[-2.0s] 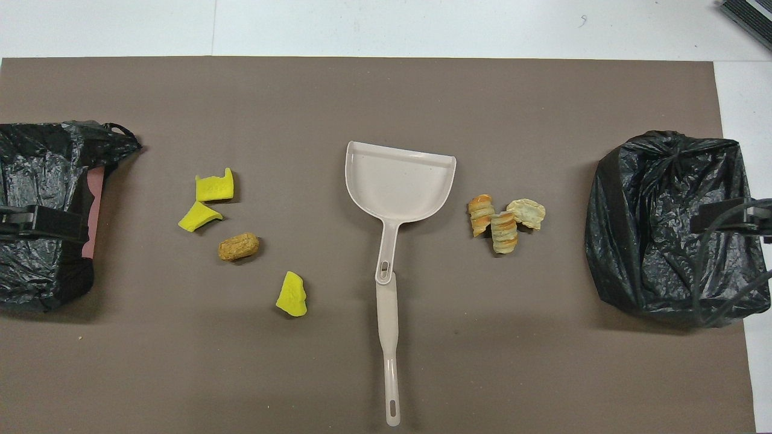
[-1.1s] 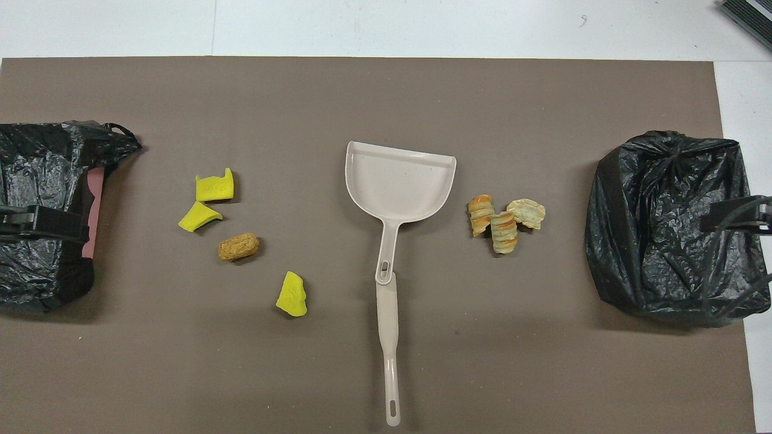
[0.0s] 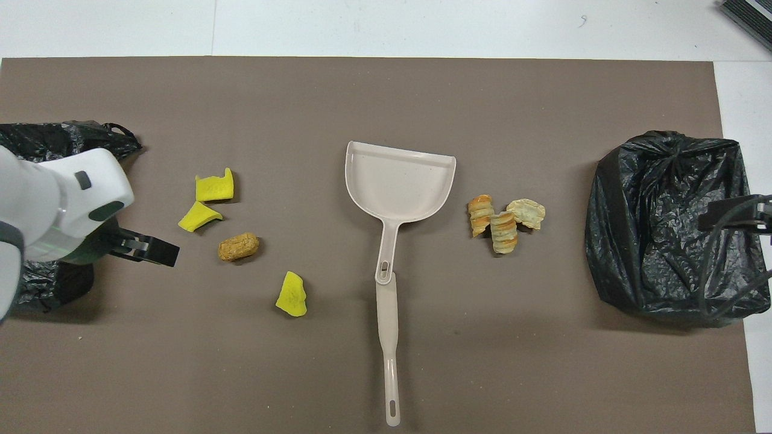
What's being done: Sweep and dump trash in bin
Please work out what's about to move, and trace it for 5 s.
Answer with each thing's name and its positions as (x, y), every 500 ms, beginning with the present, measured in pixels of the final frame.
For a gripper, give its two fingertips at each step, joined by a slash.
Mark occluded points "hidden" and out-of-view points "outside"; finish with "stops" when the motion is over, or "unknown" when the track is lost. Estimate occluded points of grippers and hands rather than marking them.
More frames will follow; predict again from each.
beige hand brush: (388, 347) (388, 347) (388, 347) (388, 347) (388, 347) (382, 347) (352, 341) (305, 304) (230, 262) (175, 235) (143, 230)
robot's left gripper: (209, 267)/(156, 251) (295, 297)/(247, 281) (385, 327)/(339, 316) (413, 355)/(367, 346) (406, 362)/(367, 356) (388, 359)/(376, 357) (350, 348)/(338, 348) (283, 292)/(270, 293) (214, 263)/(200, 262) (143, 238)/(129, 235) (140, 230)/(127, 227)
robot's right gripper: (770, 232)/(701, 220) (769, 225)/(701, 213) (766, 227)/(698, 217) (754, 234)/(687, 227) (753, 238)/(687, 233) (751, 239)/(686, 234) (739, 242)/(674, 238) (600, 228)/(540, 221) (471, 220)/(420, 211) (408, 238)/(364, 235) (409, 250)/(364, 248)

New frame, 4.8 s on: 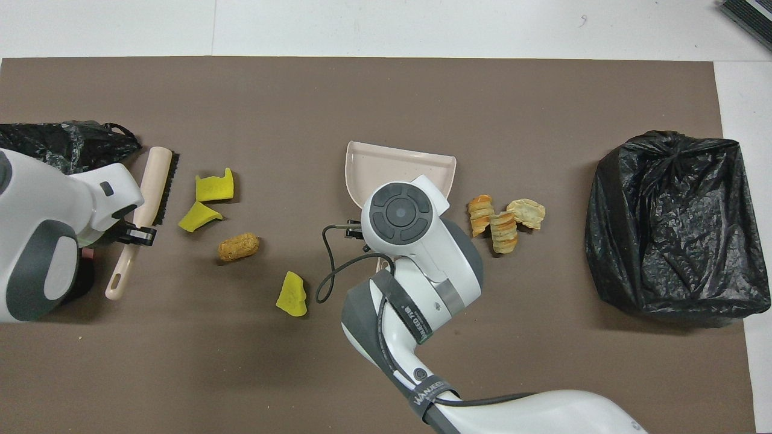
beige dustpan: (398, 195) (398, 195) (397, 194) (394, 191) (392, 182) (388, 215) (375, 264) stops
beige hand brush: (141, 222) (146, 241) (167, 261) (221, 277) (241, 275) (215, 229) (173, 177) (178, 206) (209, 249) (292, 288) (326, 300)
notched yellow sponge piece: (215, 186) (215, 186) (215, 186) (215, 186) (215, 186) (215, 186) (216, 187) (224, 196) (251, 228) (328, 260) (360, 268)
yellow-green sponge piece: (199, 217) (200, 217) (215, 220) (260, 229) (277, 226) (281, 222) (280, 218) (280, 218) (287, 220) (361, 248) (389, 259)
yellow sponge wedge: (291, 295) (291, 295) (291, 295) (291, 295) (291, 295) (291, 295) (291, 295) (291, 295) (291, 295) (326, 304) (351, 307)
brown nugget: (239, 246) (239, 246) (243, 249) (258, 258) (275, 256) (279, 256) (279, 256) (279, 256) (279, 256) (343, 284) (376, 290)
robot's left gripper: (131, 222)/(118, 219) (141, 255)/(129, 251) (166, 282)/(154, 280) (229, 290)/(217, 288) (246, 275)/(234, 274) (196, 229)/(183, 225) (171, 188)/(160, 182) (176, 229)/(166, 223) (214, 271)/(203, 266) (289, 302)/(277, 298) (333, 310)/(322, 308)
robot's right gripper: (407, 247)/(363, 244) (407, 251)/(366, 248) (399, 254)/(381, 253) (404, 246)/(389, 248) (467, 232)/(456, 243) (464, 255)/(461, 270) (444, 268)/(441, 283) stops

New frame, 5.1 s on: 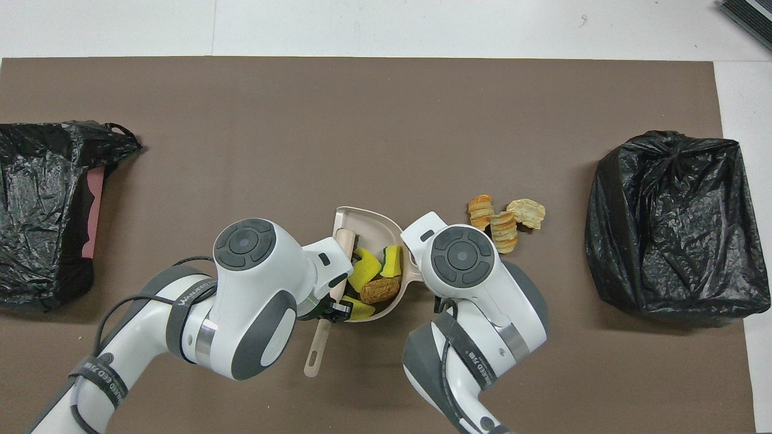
beige dustpan: (373, 265) (374, 264) (396, 242) (452, 202) (516, 186) (713, 199) (751, 228) (753, 237) (760, 243) (769, 273) (754, 277)
beige hand brush: (329, 301) (276, 276) (253, 273) (280, 297) (308, 318) (352, 358) (359, 359) stops
notched yellow sponge piece: (363, 269) (357, 261) (375, 235) (429, 193) (487, 176) (683, 191) (721, 221) (712, 229) (695, 230) (692, 231) hidden
yellow-green sponge piece: (391, 260) (393, 260) (418, 240) (475, 203) (535, 186) (732, 195) (765, 214) (748, 218) (729, 217) (709, 244) hidden
yellow sponge wedge: (355, 307) (350, 301) (367, 277) (415, 238) (471, 223) (664, 239) (697, 270) (687, 284) (680, 283) stops
brown nugget: (380, 289) (380, 289) (401, 269) (454, 233) (512, 218) (709, 233) (742, 258) (722, 265) (710, 269) (712, 277) hidden
robot's left gripper: (331, 307)/(319, 305) (281, 286)/(268, 284) (239, 282)/(225, 281) (292, 314)/(280, 312) (348, 359)/(335, 359) (366, 365)/(337, 368) (344, 309)/(298, 316) (271, 243)/(227, 243) (193, 201)/(147, 202) (134, 186)/(84, 186) (87, 188)/(26, 187)
robot's right gripper: (444, 269)/(442, 284) (444, 269)/(442, 284) (461, 254)/(458, 269) (548, 217)/(543, 234) (694, 198)/(690, 216) outside outside outside outside outside outside

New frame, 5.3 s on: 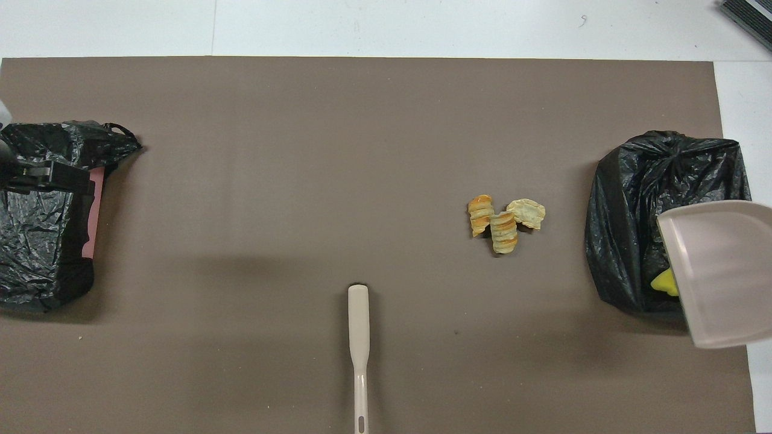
beige dustpan: (742, 272) (671, 215) (564, 157) (520, 147) (413, 135) (351, 140) (349, 154) stops
robot's left gripper: (76, 198)/(12, 198) (66, 218)/outside (69, 223)/(2, 224) (71, 229)/(5, 230) (80, 221)/(16, 221) (91, 219)/(27, 217) (92, 215)/(28, 214) (108, 209)/(47, 206) (185, 202)/(134, 196) (272, 194)/(226, 191) (349, 201)/(304, 206)
robot's right gripper: outside (710, 217)/(697, 234) (566, 222)/(548, 230) (462, 204)/(445, 206) (375, 193)/(359, 193) (355, 202)/(340, 203) (361, 212)/(345, 213) (379, 208)/(333, 211) (396, 262)/(345, 267) (386, 358)/(337, 365) (387, 382)/(341, 389)

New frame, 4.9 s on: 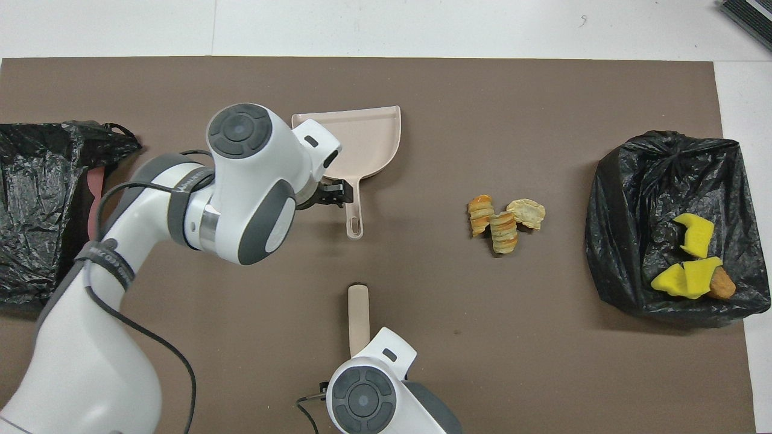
beige dustpan: (349, 156) (348, 155) (342, 150) (317, 119) (306, 122) (322, 173) (365, 214) (391, 234) (394, 227) (376, 204) (329, 174)
beige hand brush: (359, 359) (359, 359) (358, 358) (387, 332) (465, 292) (559, 258) (554, 257) (498, 268) (458, 274) (443, 281) (442, 307)
striped pastry piece: (480, 215) (480, 215) (480, 215) (480, 215) (480, 215) (480, 215) (477, 216) (441, 232) (407, 229) (380, 205) (329, 173)
striped pastry piece: (504, 233) (504, 233) (504, 233) (504, 233) (504, 233) (504, 233) (499, 233) (459, 259) (420, 261) (387, 237) (332, 208)
pale pastry piece: (526, 213) (526, 213) (526, 213) (526, 213) (526, 213) (526, 213) (518, 213) (470, 219) (424, 206) (389, 178) (335, 145)
robot's left gripper: (339, 201)/(294, 204) (378, 211)/(347, 216) (354, 200)/(340, 203) (309, 168)/(294, 167) (255, 168)/(244, 158) (249, 200)/(245, 185) (298, 236)/(297, 221) (329, 259)/(325, 244) (336, 261)/(332, 247) (313, 229)/(309, 216) (252, 196)/(249, 181)
robot's right gripper: (388, 378)/(342, 385) (379, 392)/(347, 397) (370, 388)/(357, 389) (393, 360)/(380, 361) (481, 319)/(467, 318) (576, 288)/(561, 289) (568, 284)/(555, 286) (506, 294)/(494, 296) (450, 304)/(438, 306) (469, 318)/(455, 319) (442, 352)/(427, 351)

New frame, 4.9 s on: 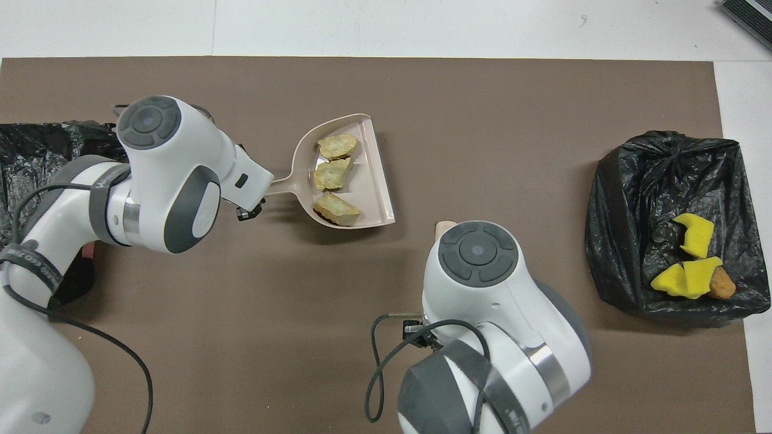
beige dustpan: (333, 175) (305, 171) (294, 171) (158, 195) (25, 222) (3, 223) hidden hidden (32, 198) (185, 214) (229, 211)
beige hand brush: (448, 304) (404, 329) (396, 334) (391, 351) stops
striped pastry piece: (333, 174) (306, 169) (296, 168) (166, 186) (23, 213) hidden (20, 199) (41, 206) (41, 206) hidden hidden
striped pastry piece: (337, 209) (305, 207) (294, 207) (144, 228) (6, 257) hidden (6, 239) (0, 237) hidden hidden hidden
pale pastry piece: (338, 146) (313, 140) (307, 140) (184, 157) (38, 183) (2, 186) (43, 171) (53, 169) (53, 169) hidden (53, 169)
robot's left gripper: (258, 199)/(255, 184) (201, 183)/(202, 168) (114, 174)/(119, 157) (6, 189)/(13, 172) outside outside outside outside outside (88, 244)/(81, 226) (212, 260)/(198, 248)
robot's right gripper: (450, 348)/(435, 347) (402, 379)/(388, 380) (400, 385)/(387, 386) (403, 385)/(382, 385) (405, 358)/(358, 360) (451, 272)/(401, 267) (537, 209)/(486, 203) (655, 172)/(598, 166) (758, 190)/(690, 184) outside/(703, 205) outside/(707, 206)

